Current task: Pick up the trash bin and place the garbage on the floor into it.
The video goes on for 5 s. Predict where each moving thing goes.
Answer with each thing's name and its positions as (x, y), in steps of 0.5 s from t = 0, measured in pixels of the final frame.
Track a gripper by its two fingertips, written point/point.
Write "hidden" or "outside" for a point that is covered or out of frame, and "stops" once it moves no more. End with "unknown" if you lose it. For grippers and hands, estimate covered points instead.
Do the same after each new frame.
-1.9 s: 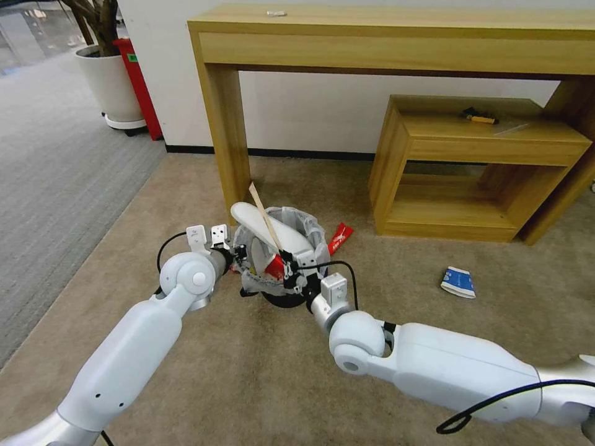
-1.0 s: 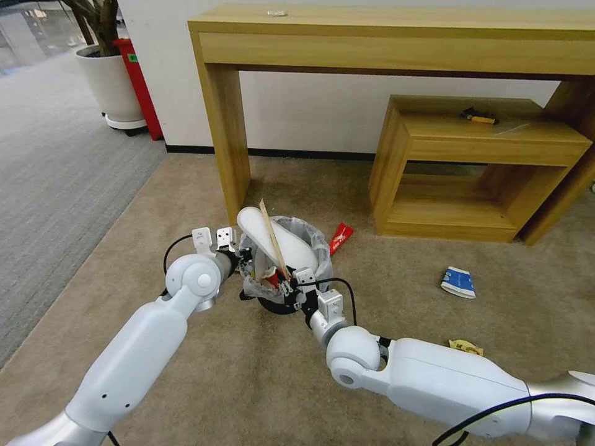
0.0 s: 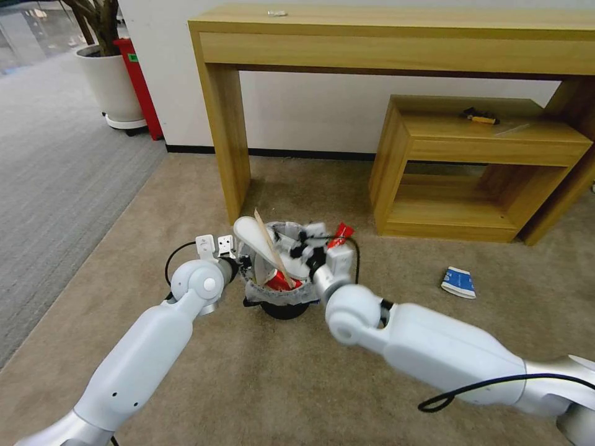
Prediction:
wooden stick: (273, 248) (266, 248) (262, 249) (261, 252) (263, 251) (268, 252) (271, 253) (272, 254) stops
robot's left gripper: (249, 258)/(249, 258) (238, 258)/(238, 258) (237, 259)/(237, 259) (236, 262)/(236, 262) (238, 260)/(238, 260) (243, 260)/(243, 260) (244, 262)/(244, 262) (247, 263)/(247, 263) stops
robot's right gripper: (311, 223)/(275, 229) (433, 216)/(394, 215) (496, 290)/(454, 291) (502, 334)/(462, 341) (515, 360)/(478, 370) (503, 355)/(469, 367) (498, 352)/(466, 365) (494, 354)/(469, 364) (486, 357)/(477, 360) (481, 355)/(481, 355) (485, 350)/(468, 358)

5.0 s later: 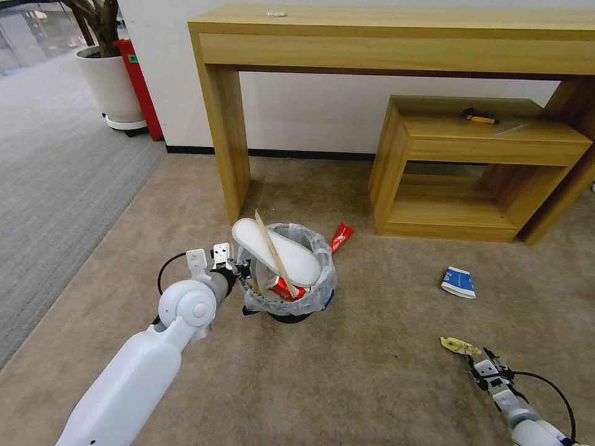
black trash bin with plastic liner: (288, 271) (288, 272) (292, 271) (291, 273) (289, 275) (282, 280) (282, 282) (283, 279) (286, 274) (291, 269) (297, 265)
wooden stick: (275, 254) (276, 256) (280, 254) (279, 256) (277, 257) (272, 262) (272, 263) (274, 260) (277, 254) (280, 248) (284, 243)
yellow snack wrapper: (460, 347) (453, 348) (452, 346) (451, 346) (456, 348) (456, 312) (430, 253) (368, 208) (314, 206) (303, 230) (292, 253)
robot's left gripper: (250, 262)/(250, 262) (250, 263)/(250, 263) (254, 262)/(254, 262) (253, 264)/(253, 264) (251, 266)/(251, 266) (245, 273)/(245, 273) (246, 271)/(247, 271) (248, 265)/(248, 265) (249, 262)/(249, 262) (259, 254)/(259, 254) (262, 252)/(262, 252)
robot's right gripper: (485, 350)/(468, 358) (485, 347)/(454, 361) (471, 346)/(443, 357) (458, 349)/(442, 355) (452, 352)/(449, 353) (452, 322)/(451, 323) (431, 255)/(430, 255) (362, 215)/(361, 215) (297, 212)/(297, 213) (286, 242)/(285, 242) (288, 264)/(287, 264)

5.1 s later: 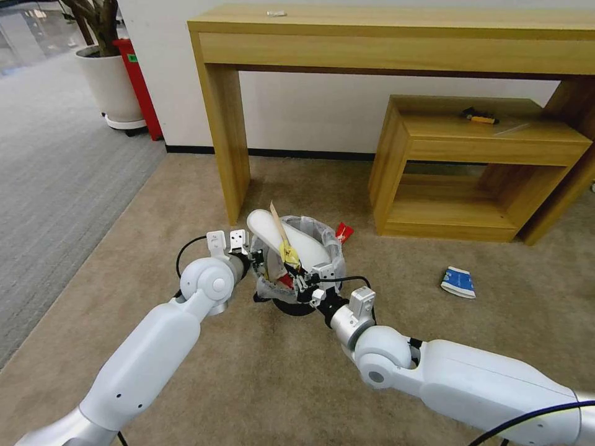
black trash bin with plastic liner: (297, 264) (293, 269) (287, 271) (277, 270) (262, 267) (246, 265) (240, 265) (242, 267) stops
wooden stick: (284, 242) (283, 249) (278, 251) (267, 250) (251, 249) (234, 247) (228, 247) (230, 249) stops
yellow snack wrapper: (290, 257) (275, 275) (266, 278) (257, 277) (242, 277) (225, 276) (220, 277) (221, 279) stops
crushed red soda can: hidden hidden hidden hidden hidden hidden hidden (284, 267) (332, 268) (328, 267) (329, 280)
robot's left gripper: (262, 252)/(262, 252) (258, 258)/(258, 258) (251, 258)/(251, 258) (241, 259)/(241, 259) (227, 260)/(227, 260) (204, 257)/(204, 257) (202, 259)/(202, 259) (204, 261)/(204, 261) stops
robot's right gripper: (290, 264)/(285, 266) (295, 250)/(271, 256) (369, 206)/(333, 207) (435, 223)/(397, 220) (467, 245)/(426, 241) (495, 271)/(453, 267) (489, 277)/(448, 272) (485, 276)/(444, 273) (476, 276)/(436, 274) (456, 277)/(418, 277) (438, 274)/(401, 277)

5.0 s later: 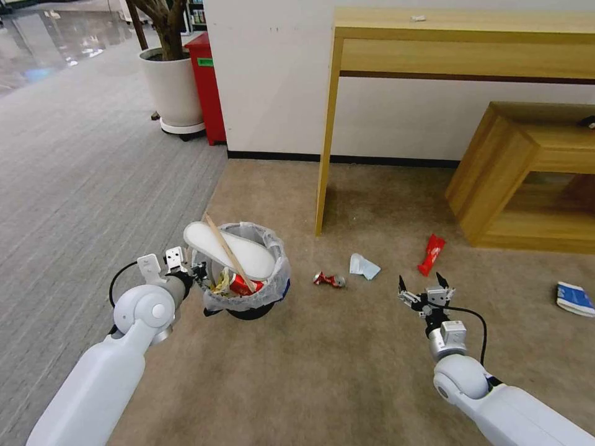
black trash bin with plastic liner: (242, 269) (240, 264) (226, 264) (237, 259) (240, 258) (243, 254) stops
wooden stick: (231, 253) (229, 247) (215, 246) (227, 243) (229, 242) stops
yellow snack wrapper: (222, 282) (220, 276) (206, 276) (218, 272) stops
crushed red soda can: (329, 280) (331, 298) stops
robot's left gripper: (205, 264)/(205, 264) (203, 259)/(203, 259) (190, 258)/(190, 258) (201, 254)/(201, 254) (204, 253)/(204, 253) stops
robot's right gripper: (438, 274)/(401, 277) (428, 274)/(392, 278) (426, 286)/(391, 293) (405, 298)/(376, 310) (385, 296)/(360, 312) (380, 296)/(356, 313) (368, 296)/(345, 312) (349, 298)/(327, 314) (359, 297)/(337, 313) (355, 296)/(332, 311) (353, 298)/(333, 310)

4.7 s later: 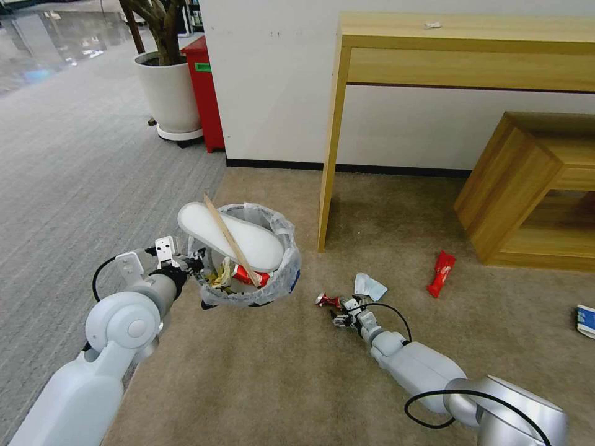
black trash bin with plastic liner: (245, 255) (245, 253) (244, 254) (243, 259) (244, 263) (246, 269) (248, 274) (258, 270) stops
wooden stick: (232, 240) (231, 239) (230, 240) (230, 245) (231, 249) (235, 253) (239, 257) (249, 253) stops
yellow snack wrapper: (221, 273) (221, 273) (221, 273) (221, 276) (222, 279) (225, 282) (228, 285) (236, 282) stops
crushed red soda can: (333, 302) (333, 302) (334, 302) (337, 301) (343, 286) (353, 251) (363, 216) (303, 197) (266, 225) (261, 236) (256, 246)
robot's left gripper: (205, 250)/(205, 250) (204, 249)/(204, 249) (204, 249)/(204, 249) (202, 251)/(203, 251) (203, 261)/(203, 261) (204, 267)/(204, 267) (211, 266)/(211, 266) (221, 261)/(221, 261) stops
robot's right gripper: (353, 296)/(331, 311) (352, 298)/(333, 310) (347, 301)/(335, 309) (348, 302)/(337, 309) (363, 294)/(351, 300) (373, 270)/(360, 277) (381, 217)/(366, 224) (331, 194)/(315, 203) (285, 224)/(271, 234) (279, 234)/(265, 244) (278, 240)/(257, 256)

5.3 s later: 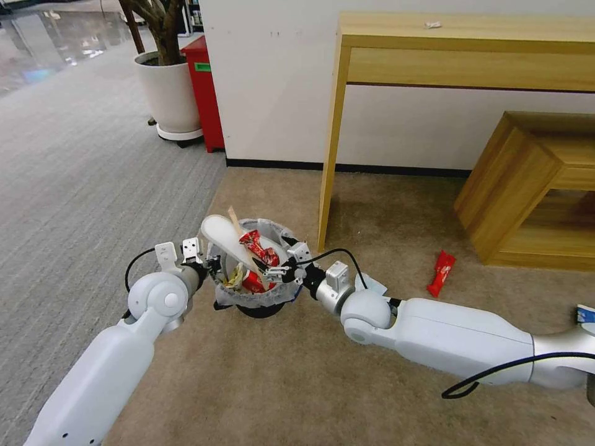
wooden stick: (248, 248) (249, 254) (248, 251) (249, 251) (251, 253) (252, 254) (252, 256) (252, 256) (254, 256) (257, 254) (260, 254)
yellow snack wrapper: (234, 278) (236, 282) (234, 279) (235, 280) (236, 282) (237, 282) (237, 285) (237, 285) (239, 285) (242, 285) (244, 285)
crushed red soda can: (259, 249) (271, 261) (271, 258) (273, 259) (275, 261) (276, 261) (276, 263) (276, 263) (278, 263) (282, 262) (285, 261)
robot's right gripper: (284, 237)/(254, 259) (293, 202)/(260, 218) (317, 183)/(283, 195) (420, 233)/(386, 238) (418, 272)/(386, 276) (415, 274)/(385, 281) (409, 269)/(379, 276) (407, 267)/(377, 274) (404, 276)/(374, 283) (400, 297)/(372, 306) (387, 301)/(360, 311)

